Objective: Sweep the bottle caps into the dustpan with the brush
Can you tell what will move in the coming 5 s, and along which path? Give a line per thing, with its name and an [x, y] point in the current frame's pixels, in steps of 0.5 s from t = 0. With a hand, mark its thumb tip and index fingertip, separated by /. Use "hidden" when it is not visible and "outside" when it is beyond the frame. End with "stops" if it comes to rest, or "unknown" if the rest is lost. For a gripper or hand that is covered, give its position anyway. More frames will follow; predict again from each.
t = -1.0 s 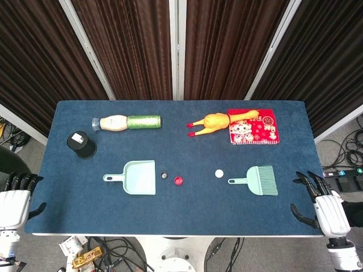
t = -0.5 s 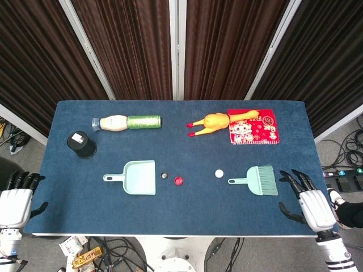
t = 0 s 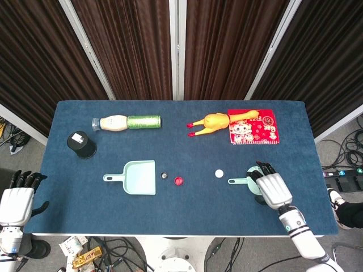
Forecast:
mint green hand brush: [256, 181] [256, 181] [256, 181] [256, 181] [256, 178] [257, 165] [257, 165] [259, 169] [258, 171] [244, 173] [222, 173]
mint green dustpan: [134, 178] [134, 178] [134, 178] [134, 178] [134, 178] [134, 178] [134, 178] [134, 178] [134, 178] [137, 178] [143, 177]
left robot hand: [48, 202]/[47, 177] [48, 202]/[47, 177] [47, 202]/[45, 177] [46, 203]/[43, 178] [55, 192]/[56, 167] [86, 181]/[90, 160] [105, 185]/[114, 166] [110, 185]/[118, 168] [112, 184]/[119, 168] [116, 182]/[123, 167] [122, 182]/[129, 167]
right robot hand: [255, 197]/[247, 174] [244, 188]/[235, 171] [242, 186]/[234, 172] [241, 185]/[233, 173] [242, 181]/[236, 168] [246, 165]/[242, 151] [247, 164]/[244, 150] [249, 167]/[246, 153] [248, 169]/[245, 155] [233, 170]/[230, 158] [212, 173]/[208, 160]

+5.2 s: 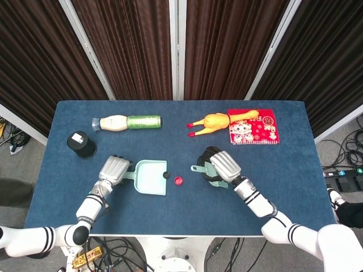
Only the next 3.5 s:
mint green hand brush: [213, 173] [196, 177] [185, 178] [177, 180] [177, 177] [213, 174] [235, 172] [238, 172]
mint green dustpan: [145, 177] [153, 177] [162, 178] [167, 180] stops
black bottle cap: [166, 175] [173, 176] hidden hidden hidden [178, 174] stops
red bottle cap: [179, 181] [179, 181] hidden [178, 190] stops
left robot hand: [125, 181]/[132, 167] [133, 181]/[141, 167] [142, 181]/[150, 167] [147, 182]/[156, 168] [147, 182]/[156, 168] [142, 176]/[150, 155] [120, 166]/[125, 140] [81, 168]/[81, 141]
right robot hand: [202, 173]/[199, 162] [187, 178]/[183, 167] [176, 180]/[172, 169] [169, 179]/[166, 169] [169, 178]/[166, 168] [203, 175]/[199, 163] [230, 177]/[222, 157] [264, 178]/[262, 154]

